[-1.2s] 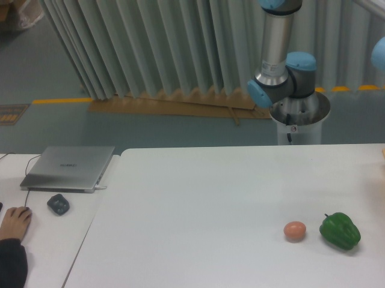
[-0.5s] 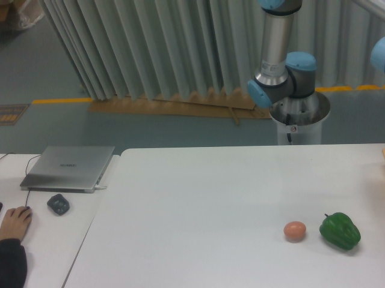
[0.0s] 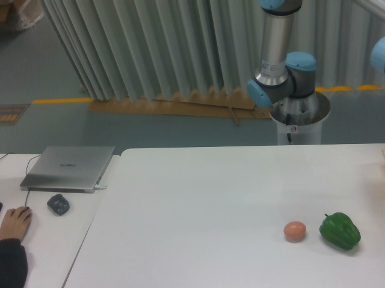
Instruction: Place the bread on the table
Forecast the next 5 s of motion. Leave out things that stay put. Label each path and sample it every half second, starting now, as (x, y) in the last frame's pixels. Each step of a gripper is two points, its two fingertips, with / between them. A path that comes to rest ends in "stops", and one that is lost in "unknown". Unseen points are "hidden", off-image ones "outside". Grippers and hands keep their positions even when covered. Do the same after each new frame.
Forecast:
gripper: outside outside outside outside outside outside outside outside outside outside (374, 197)/(362, 191)

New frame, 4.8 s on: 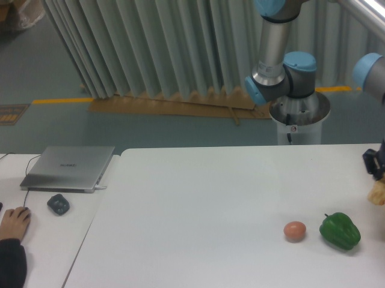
golden bread roll: (378, 191) (350, 211) (307, 210) (289, 210) (272, 207) (269, 206) stops
gripper: outside/(374, 187) (361, 213)/(348, 207) (313, 211)/(302, 206) (295, 206)/(283, 199) (300, 209)/(273, 192) (319, 209)/(289, 193) (360, 207)/(329, 189) outside/(362, 182) outside outside outside

